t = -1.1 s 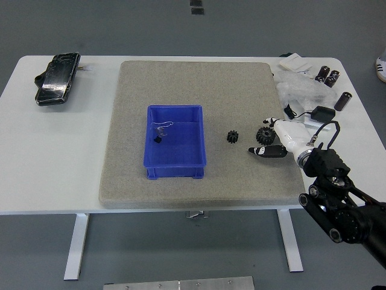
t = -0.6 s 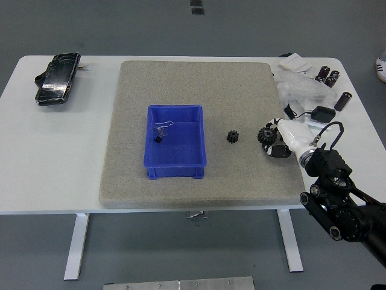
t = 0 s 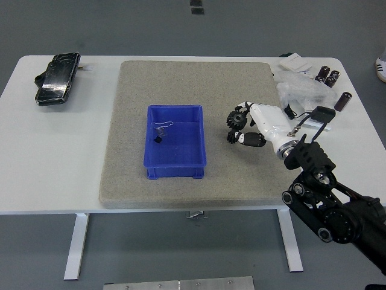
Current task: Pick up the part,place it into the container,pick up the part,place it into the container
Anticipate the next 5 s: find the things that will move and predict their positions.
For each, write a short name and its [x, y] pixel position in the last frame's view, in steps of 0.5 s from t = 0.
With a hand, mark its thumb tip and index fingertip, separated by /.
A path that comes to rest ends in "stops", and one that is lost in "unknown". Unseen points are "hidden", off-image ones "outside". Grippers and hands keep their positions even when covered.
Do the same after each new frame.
large black gear: [236, 120] [188, 131] [174, 143] [168, 152] stops
small black gear: [233, 137] hidden hidden [233, 137] [233, 137] [233, 137] [228, 133] [195, 123] [183, 135] hidden [190, 149]
white and black robot hand: [236, 132]/[236, 109] [189, 145]/[185, 119] [185, 139]/[185, 111] [196, 128]/[203, 98] [220, 144]/[226, 121] [226, 145]/[228, 129] [226, 140]/[223, 126] [194, 132]/[189, 114] [183, 145]/[177, 123] [197, 130]/[197, 106] [236, 112]/[244, 91]

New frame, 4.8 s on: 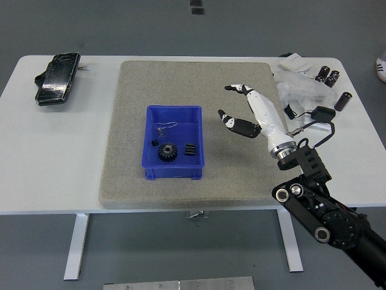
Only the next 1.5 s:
white and black robot hand: [220, 111]/[226, 88] [261, 113]/[270, 96] [285, 112]/[296, 99] [293, 112]/[303, 100]

